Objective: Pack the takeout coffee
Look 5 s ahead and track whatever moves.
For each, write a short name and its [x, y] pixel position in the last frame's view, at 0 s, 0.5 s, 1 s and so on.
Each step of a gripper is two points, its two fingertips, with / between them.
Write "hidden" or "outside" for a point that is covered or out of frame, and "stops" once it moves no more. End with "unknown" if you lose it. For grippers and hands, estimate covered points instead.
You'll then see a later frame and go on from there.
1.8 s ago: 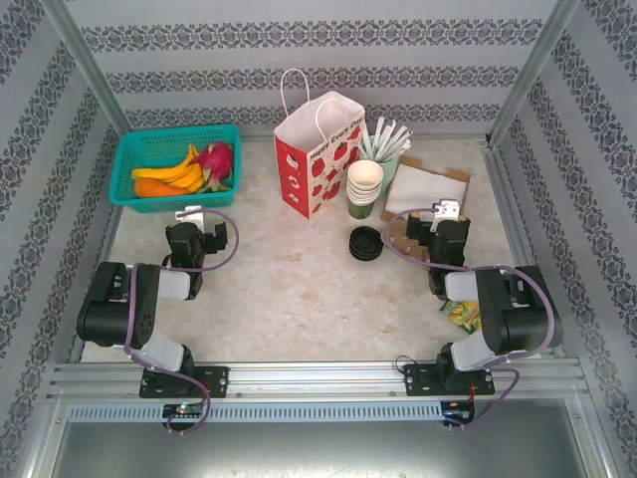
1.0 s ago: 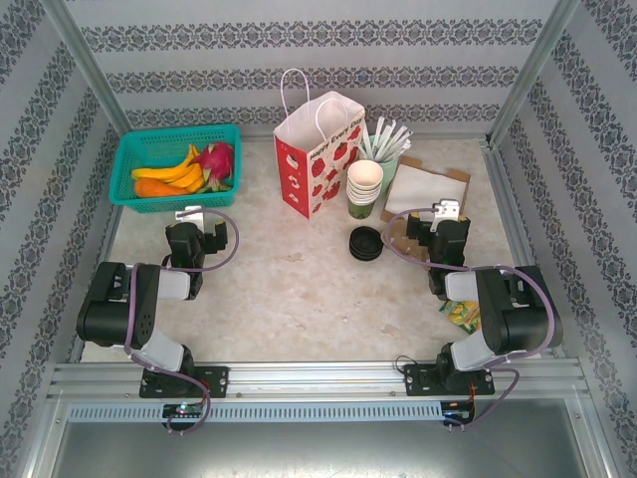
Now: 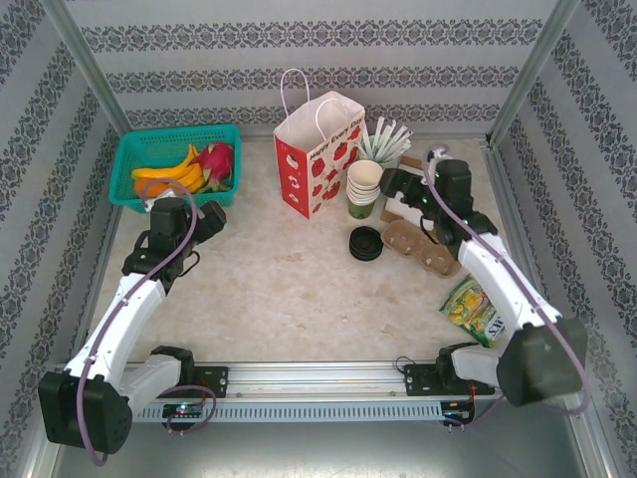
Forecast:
green paper cup: [364, 181] [364, 181] [363, 181] [361, 180] [362, 176] [369, 167] [360, 163] [322, 201] [306, 220] [298, 230] [293, 237]
robot's left gripper: [184, 228]/[215, 210] [206, 234]/[232, 214] [215, 237]/[240, 217] [215, 234]/[242, 216] [215, 229]/[243, 212] [216, 225]/[243, 208] [220, 226]/[247, 209] [229, 230]/[254, 212] [228, 236]/[254, 217] [229, 242]/[258, 225] [229, 245]/[258, 229]
robot's right gripper: [387, 175]/[417, 185] [375, 169]/[400, 176] [372, 175]/[386, 177] [376, 175]/[381, 176] [379, 171]/[380, 171] [388, 163]/[389, 163] [385, 154]/[386, 154] [344, 195]/[345, 196] [323, 216]/[324, 216] [312, 226]/[313, 226] [306, 229]/[313, 230]

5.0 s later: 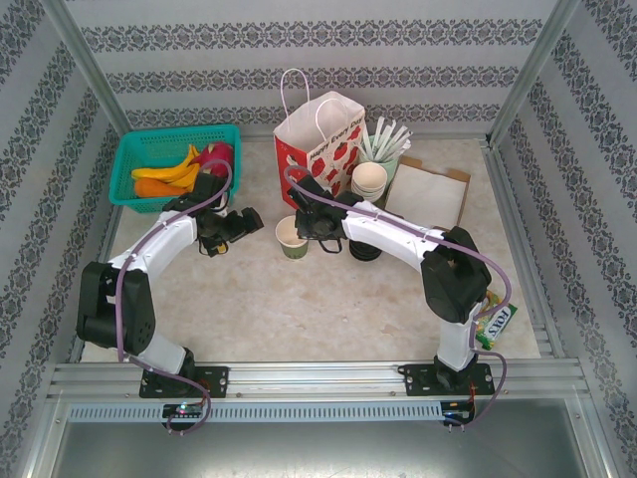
black cup lid: [365, 241] [365, 241] [365, 241] [365, 241] [367, 241] [366, 240] [365, 241] [364, 242] [351, 233] [337, 225] [333, 231]
brown cardboard cup carrier: hidden [422, 248] [422, 248] [422, 248] [422, 246] [422, 247] [425, 249] [429, 252] [411, 250] [390, 246] [376, 240]
robot's left gripper: [229, 245]/[258, 229] [231, 245]/[260, 229] [237, 240]/[264, 223] [238, 236]/[265, 220] [238, 237]/[265, 220] [237, 236]/[264, 219] [246, 222]/[274, 214] [250, 224]/[277, 216] [257, 228]/[284, 221] [266, 215]/[292, 210] [282, 222]/[307, 219]
robot's right gripper: [306, 229]/[313, 230] [315, 215]/[339, 220] [346, 232]/[367, 228] [352, 248]/[366, 243] [354, 249]/[361, 246] [352, 241]/[354, 239] [341, 234]/[343, 232] [368, 241]/[370, 241] [366, 240]/[367, 240] [325, 227]/[326, 226] [325, 255]/[326, 254]

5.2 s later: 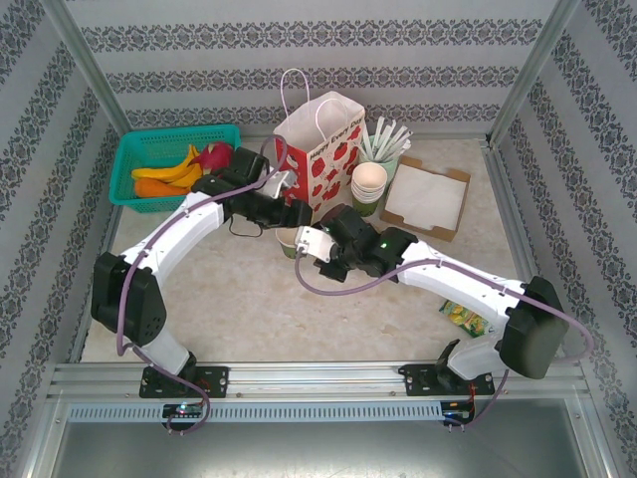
black cup lid: hidden [315, 228] [314, 228] [315, 226] [312, 227] [306, 223] [309, 214] [316, 196] [324, 180] [332, 170] [332, 164]
brown cardboard cup carrier: [360, 234] hidden [374, 244] [386, 245] [386, 245] [396, 245] [423, 249] [427, 260] stops
robot's left gripper: [293, 224]/[313, 223] [303, 228]/[312, 229] [304, 227]/[306, 227] [304, 223]/[306, 223] [302, 225]/[303, 226] [295, 220]/[296, 220] [297, 213]/[299, 214] [304, 193]/[306, 194] [312, 171]/[313, 172] [321, 161]/[322, 163] [318, 154]/[320, 155]
robot's right gripper: [318, 258]/[319, 256] [311, 251]/[312, 249] [317, 250]/[330, 227] [404, 240]/[433, 251] [409, 264]/[424, 276] [424, 258]/[424, 259] [457, 276]/[460, 279] [413, 228]/[435, 257] [372, 171]/[371, 207] [352, 155]/[343, 185] [352, 151]/[342, 170]

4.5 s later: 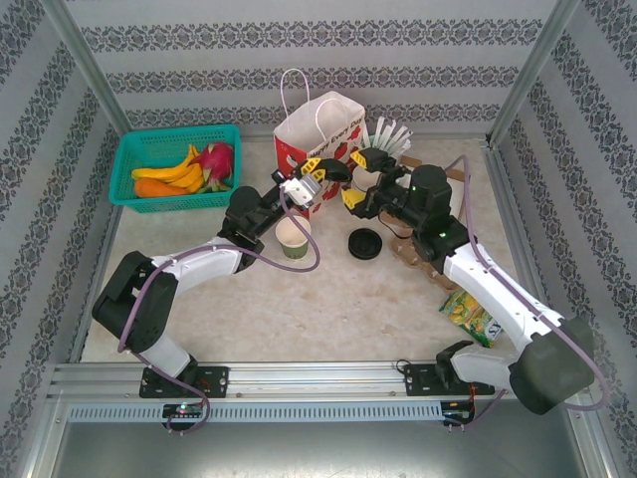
black cup lid: [332, 170] [332, 164] [332, 158] [341, 158] [352, 143] [344, 143] [332, 143] [324, 136] [318, 134] [314, 131] [311, 143]
robot's left gripper: [321, 162]/[322, 164] [318, 154]/[320, 155] [317, 151]/[318, 153] [310, 152]/[339, 185] [273, 141]/[301, 150] [299, 158]/[311, 157] [310, 159]/[311, 154] [313, 147]/[311, 139] [309, 147]/[306, 139] [308, 144]/[307, 139] [308, 141]/[307, 140]
robot's right gripper: [352, 156]/[343, 187] [352, 150]/[342, 171] [347, 148]/[342, 156] [357, 149]/[355, 151] [370, 136]/[369, 137] [346, 151]/[346, 149] [332, 161]/[333, 158] [322, 157]/[323, 154] [319, 154]/[321, 151] [312, 152]/[313, 148] [312, 151]/[313, 148]

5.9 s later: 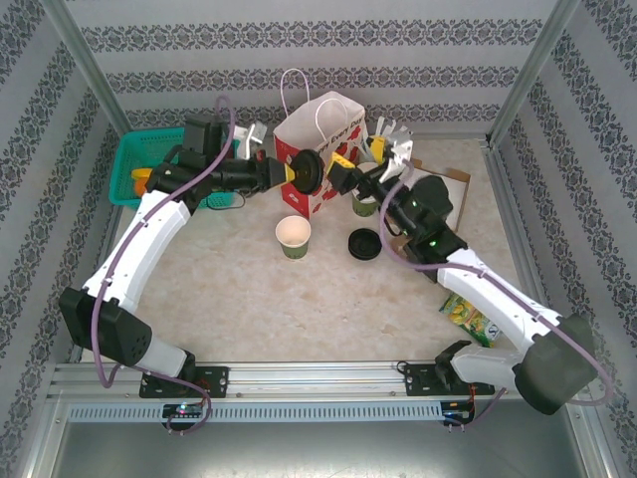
black cup lid: [307, 171] [294, 202] [282, 232] [285, 225] [289, 228] stops
robot's left gripper: [292, 176]/[292, 176] [272, 224]/[272, 223] [267, 233]/[267, 233] [271, 225]/[272, 225] [275, 226]/[275, 226] [274, 228]/[274, 228] [278, 231]/[278, 231] stops
robot's right gripper: [334, 154]/[367, 141] [335, 191]/[369, 195] [308, 215]/[336, 228] [289, 218]/[312, 233] [285, 216]/[308, 231] [286, 215]/[308, 231] [284, 217]/[306, 233] [295, 220]/[314, 234] [305, 229]/[314, 235] [311, 231]/[316, 235] [309, 232]/[312, 234]

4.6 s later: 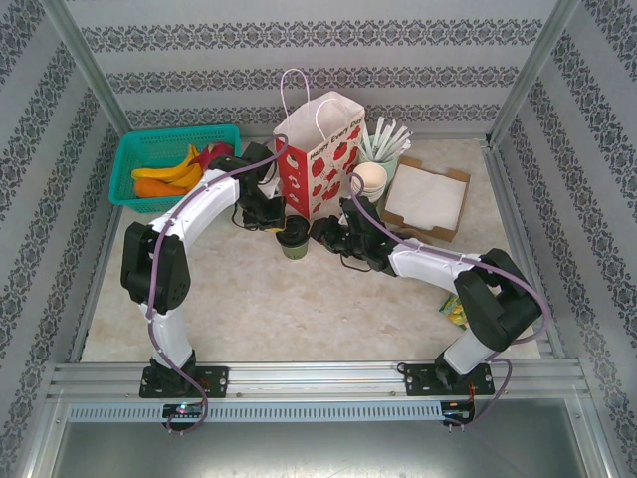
green paper cup: [294, 239] [294, 239] [294, 239] [290, 239] [291, 247] [292, 252] [292, 252] [296, 255] [296, 254] stops
black cup lid: [293, 231] [293, 231] [293, 231] [289, 232] [290, 241] [291, 246] [291, 245] [295, 249] [295, 248] stops
robot's left gripper: [281, 231]/[281, 231] [281, 231]/[282, 231] [282, 235]/[282, 235] [277, 229]/[277, 229] [277, 237]/[278, 237] [280, 242]/[280, 242] [280, 243]/[281, 243] [286, 245]/[286, 245] [286, 245]/[286, 245] [282, 242]/[282, 242] [282, 238]/[282, 238]
robot's right gripper: [310, 231]/[315, 234] [309, 233]/[312, 235] [310, 235]/[313, 237] [306, 227]/[319, 238] [309, 226]/[325, 236] [306, 236]/[317, 243] [303, 237]/[313, 243] [286, 231]/[298, 240] [284, 231]/[299, 242] [295, 226]/[320, 239] [311, 239]/[336, 249]

